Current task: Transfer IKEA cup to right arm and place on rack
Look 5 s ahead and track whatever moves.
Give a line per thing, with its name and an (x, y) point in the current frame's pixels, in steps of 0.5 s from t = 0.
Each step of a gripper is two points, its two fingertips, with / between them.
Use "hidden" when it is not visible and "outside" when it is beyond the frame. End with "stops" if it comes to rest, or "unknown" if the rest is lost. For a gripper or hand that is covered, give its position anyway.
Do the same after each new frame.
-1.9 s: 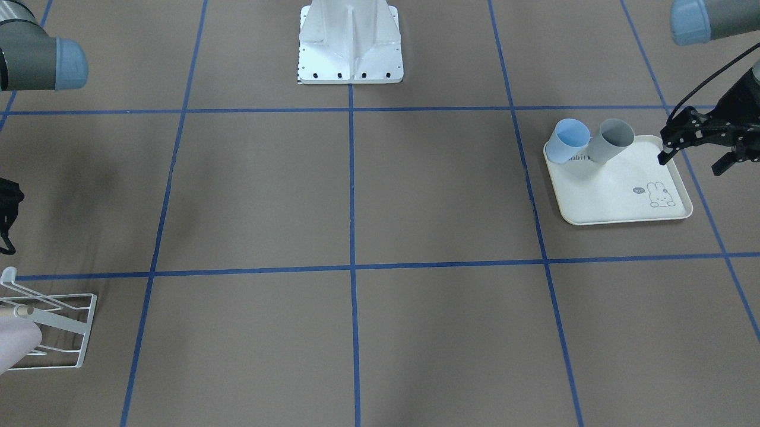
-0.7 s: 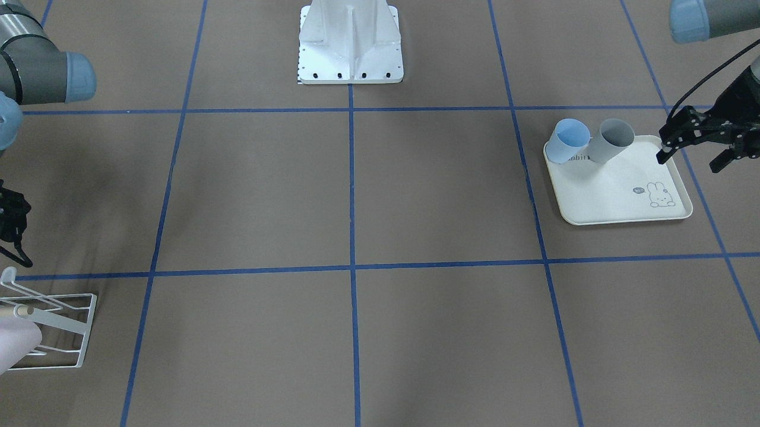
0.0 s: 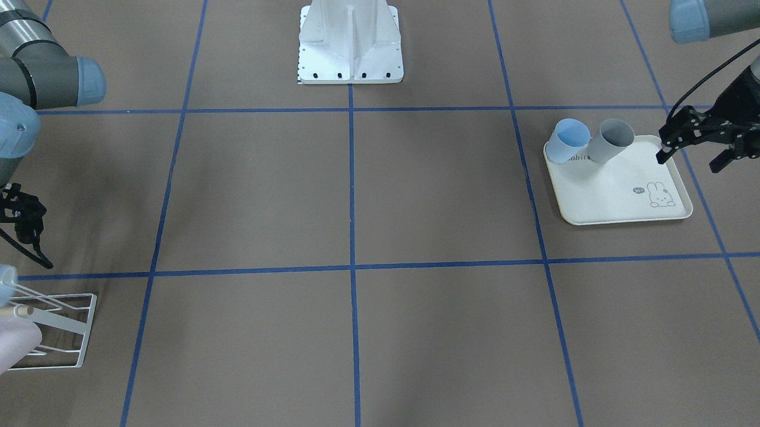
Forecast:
grey cup: (610, 141) (610, 141) (610, 141) (610, 141) (610, 141) (610, 141) (610, 141) (610, 141) (610, 141) (612, 135) (586, 124)
robot's left gripper: (710, 170)/(660, 161) (710, 169)/(661, 161) (712, 168)/(662, 159) (709, 165)/(658, 154) (727, 157)/(677, 149) (716, 142)/(670, 135) (675, 138)/(634, 132) (659, 146)/(620, 138) (642, 147)/(617, 141) (623, 139)/(622, 139) (654, 138)/(653, 138)
robot's right gripper: outside outside (17, 240)/outside (140, 204)/(88, 238) (245, 174)/(198, 207) (294, 150)/(251, 182) (299, 146)/(258, 178) (299, 148)/(257, 179) (299, 148)/(257, 178) (299, 148)/(258, 179) (308, 148)/(269, 178)

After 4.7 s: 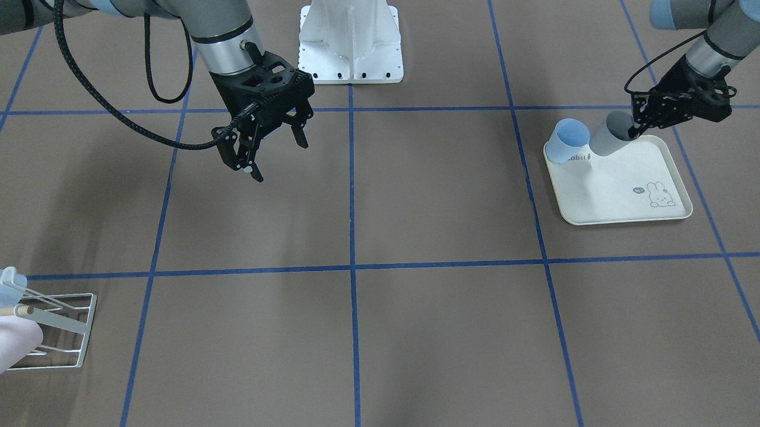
grey cup: (613, 133) (569, 118) (526, 103) (484, 91) (447, 88) (410, 86) (399, 90) (398, 97) stops
robot's left gripper: (631, 137)/(630, 136) (656, 142)/(655, 141) (600, 122)/(599, 122) (489, 86)/(488, 86) (431, 82)/(430, 82) (424, 84)/(423, 84) (424, 95)/(423, 95) (420, 99)/(419, 99) stops
robot's right gripper: (301, 148)/(261, 179) (318, 149)/(279, 179) (353, 145)/(318, 176) (381, 140)/(351, 174) (393, 129)/(366, 163) (399, 110)/(375, 144) (401, 101)/(378, 135) stops

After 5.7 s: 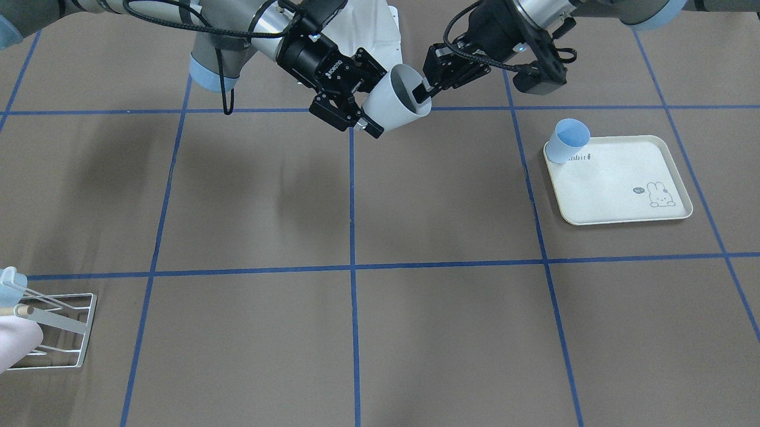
grey cup: (395, 98) (393, 101) (340, 127) (280, 155) (72, 199) hidden hidden (0, 268) (6, 270) (18, 275) (30, 279)
robot's left gripper: (416, 98)/(415, 98) (436, 102)/(410, 96) (513, 135)/(476, 125) (585, 157)/(546, 146) stops
robot's right gripper: (399, 110)/(382, 134) (395, 115)/(378, 139) (333, 149)/(308, 170) (209, 169)/(180, 186) (44, 194)/(23, 216) outside outside outside outside outside outside

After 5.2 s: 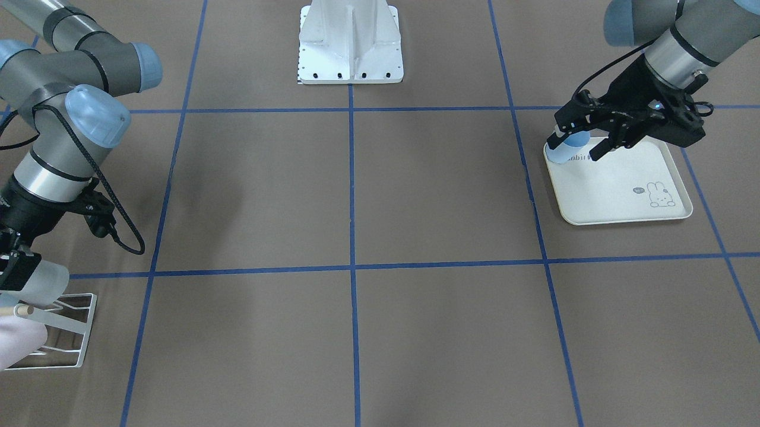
blue cup: (566, 141) (566, 141) (566, 141) (566, 141) (566, 141) (566, 141) (568, 140) (575, 136) (574, 131) (547, 124) (504, 112)
robot's left gripper: (589, 158)/(550, 146) (610, 159)/(571, 148) (651, 164)/(608, 157) (643, 156)/(601, 150) (625, 145)/(585, 136) (607, 140)/(570, 133) (592, 141)/(574, 138) (582, 136)/(581, 136) (609, 131)/(608, 131) (579, 125)/(578, 125) (508, 96)/(507, 96)
robot's right gripper: outside (24, 252)/(21, 289) (121, 218)/(93, 252) (218, 190)/(168, 222) (269, 161)/(226, 193) (278, 151)/(237, 184) (277, 152)/(237, 185) (279, 152)/(239, 185) (287, 152)/(248, 185) (308, 160)/(273, 194) (326, 144)/(298, 178)

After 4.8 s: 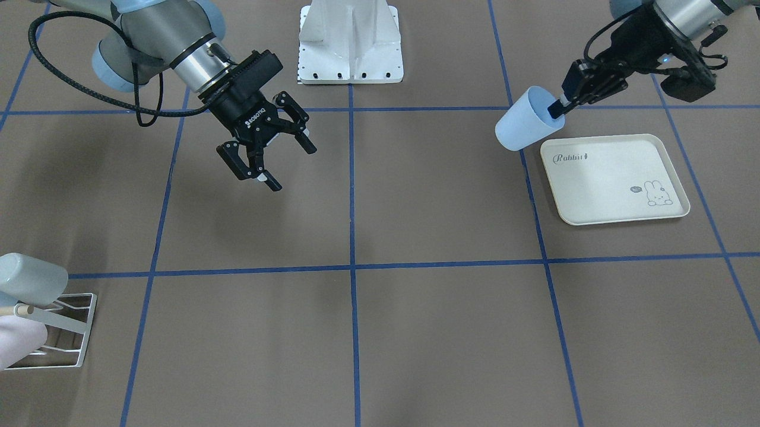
blue cup: (528, 119) (455, 97) (401, 84) (383, 85) (370, 88) (367, 90) (364, 90) (342, 102) (284, 136) (226, 171) (186, 195)
robot's left gripper: (533, 107)/(532, 107) (460, 82)/(459, 82) (422, 80)/(421, 80) (401, 86)/(400, 86) (396, 86)/(395, 86) (390, 90)/(389, 90) (388, 90)/(387, 90) (395, 93)/(379, 90) (429, 105)/(389, 93) (484, 140)/(442, 130) (559, 169)/(512, 162)
robot's right gripper: (317, 150)/(287, 184) (340, 130)/(315, 162) (353, 111)/(329, 142) (364, 100)/(342, 131) (369, 96)/(347, 126) (370, 95)/(347, 125) (369, 97)/(349, 125) (368, 104)/(351, 126) (350, 132)/(332, 153) (266, 175)/(239, 194) (135, 191)/(105, 210)

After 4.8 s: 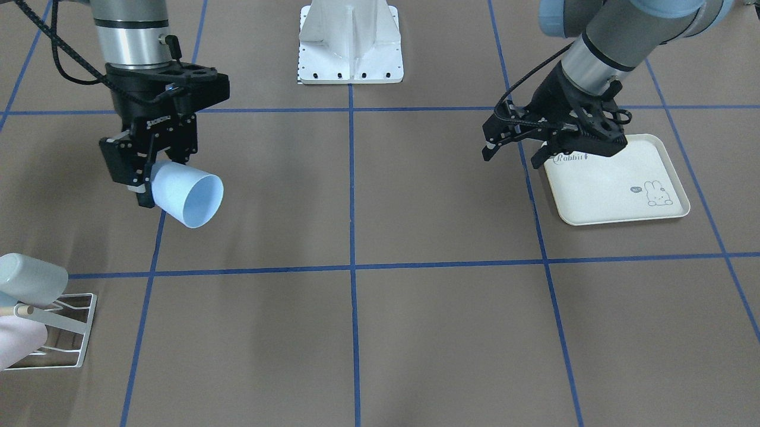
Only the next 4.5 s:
robot's left gripper: (530, 165)/(485, 157) (616, 170)/(566, 163) (644, 167)/(592, 159) stops
robot's right gripper: (184, 187)/(154, 206) (26, 195)/outside outside outside outside outside outside outside outside outside

